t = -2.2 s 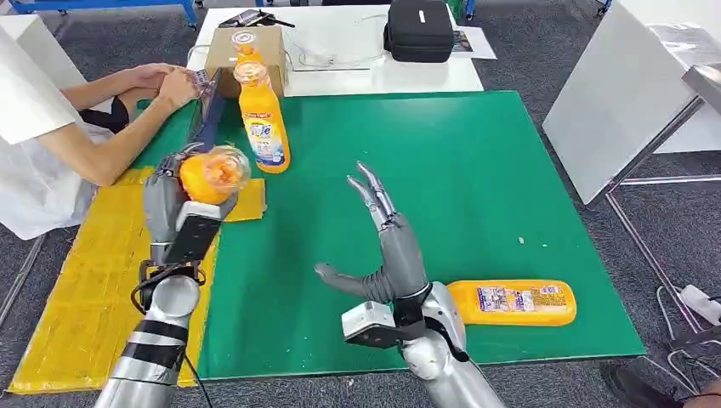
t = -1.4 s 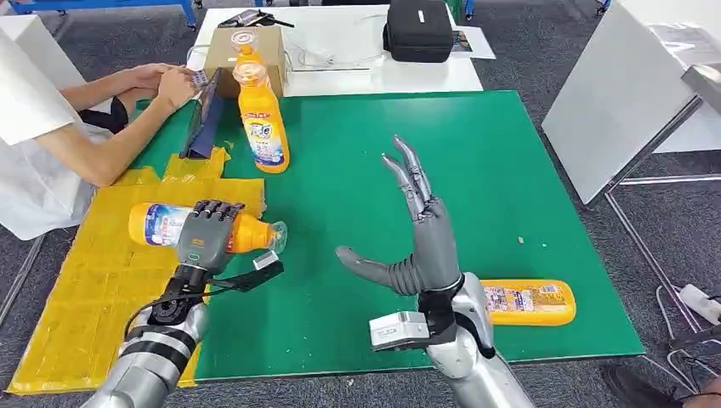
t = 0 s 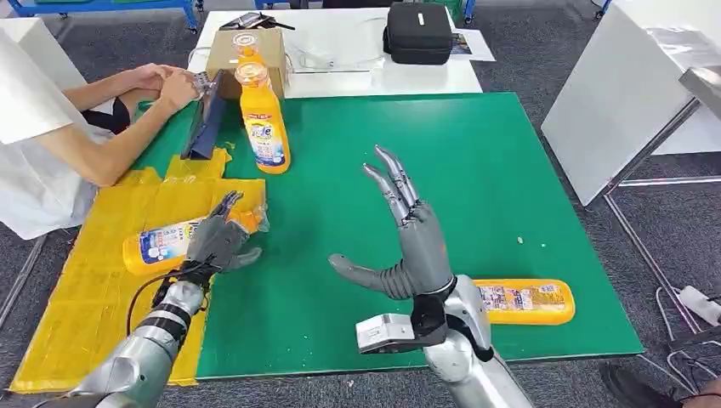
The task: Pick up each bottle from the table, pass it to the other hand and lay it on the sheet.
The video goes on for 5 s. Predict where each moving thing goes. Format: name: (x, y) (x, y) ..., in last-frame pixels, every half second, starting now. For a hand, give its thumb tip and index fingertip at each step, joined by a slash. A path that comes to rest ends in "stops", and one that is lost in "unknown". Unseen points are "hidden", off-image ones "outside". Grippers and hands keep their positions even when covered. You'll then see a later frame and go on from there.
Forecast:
orange detergent bottle: (190, 239) (190, 238) (204, 214) (237, 157) (258, 142) (264, 144) (268, 147) stops
orange detergent bottle: (501, 302) (501, 302) (501, 302) (501, 302) (504, 298) (493, 289) (479, 279) (459, 259) (442, 227) (419, 208) (347, 225)
left robot hand: (259, 251)/(241, 194) (237, 237)/(184, 172) (238, 255)/(182, 192) (258, 261)/(206, 195) (264, 259)/(215, 194) (268, 259)/(221, 195) (273, 260)/(227, 196) (279, 265)/(238, 199) (299, 278)/(268, 205) (318, 287)/(294, 208) (325, 287)/(303, 206)
right robot hand: (329, 259)/(363, 166) (345, 283)/(358, 197) (413, 326)/(414, 253) (460, 329)/(469, 257) (500, 322)/(511, 262) (503, 314)/(513, 261) (497, 306)/(507, 257) (485, 293)/(499, 246) (458, 271)/(487, 220) (427, 258)/(463, 207) (371, 274)/(390, 224)
human hand on the left: (189, 81)/(201, 88) (177, 132)/(197, 121) (194, 180)/(215, 204) (219, 150)/(247, 169) (238, 139)/(269, 156) (218, 122)/(244, 129) (189, 101)/(209, 96) (157, 81)/(166, 69) (133, 73)/(137, 66) (117, 70)/(124, 64) (117, 71)/(124, 65)

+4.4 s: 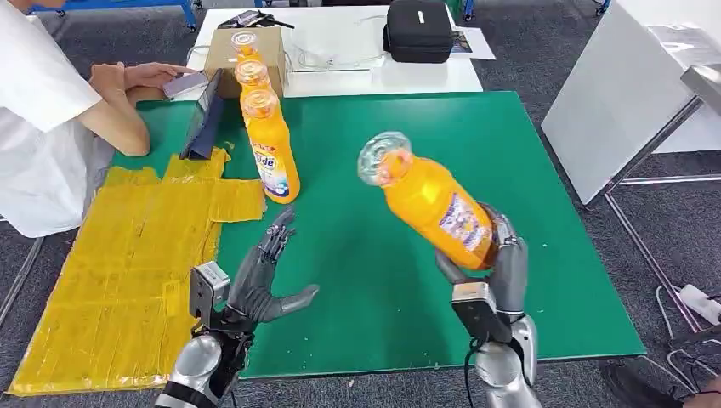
orange detergent bottle: (434, 205) (362, 221) (290, 238) (289, 238) (290, 239) (291, 241) (287, 239) (265, 221) (243, 200) (218, 199) (197, 232)
left robot hand: (317, 287)/(292, 208) (323, 287)/(301, 206) (330, 287)/(310, 204) (329, 286)/(308, 203) (329, 287)/(308, 203) (329, 287)/(309, 207) (325, 282)/(306, 216) (308, 259)/(278, 201) (281, 235)/(244, 182) (225, 225)/(205, 174) (201, 247)/(196, 206)
right robot hand: (438, 255)/(478, 204) (382, 271)/(404, 220) (326, 286)/(331, 237) (324, 286)/(329, 237) (324, 287)/(329, 239) (324, 287)/(330, 241) (325, 288)/(334, 239) (329, 290)/(352, 228) (340, 289)/(380, 216) (382, 274)/(439, 200) (415, 261)/(483, 191)

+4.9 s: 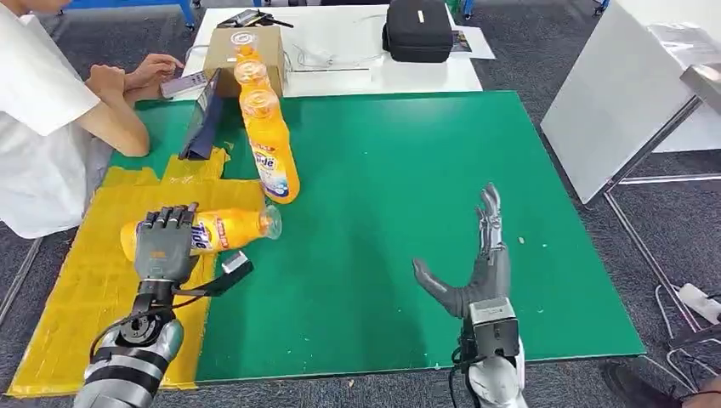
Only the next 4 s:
orange detergent bottle: (197, 231) (196, 236) (194, 241) (196, 247) stops
left robot hand: (201, 243)/(195, 205) (201, 259)/(198, 212) (202, 274)/(202, 218) (229, 281)/(214, 222) (249, 290)/(221, 230) (248, 306)/(218, 244) (247, 317)/(215, 252) (248, 307)/(211, 240) (249, 299)/(207, 230)
right robot hand: (415, 261)/(482, 192) (418, 260)/(487, 191) (421, 259)/(491, 191) (426, 268)/(496, 198) (433, 278)/(500, 212) (443, 288)/(503, 231) (448, 295)/(503, 245) (437, 293)/(492, 239) (428, 291)/(483, 233)
human hand on the left: (118, 74)/(125, 70) (118, 74)/(125, 69) (117, 73)/(124, 69) (116, 73)/(123, 68) (115, 73)/(122, 68) (116, 74)/(124, 69) (123, 85)/(131, 82) (152, 138)/(163, 144) (176, 180)/(188, 194)

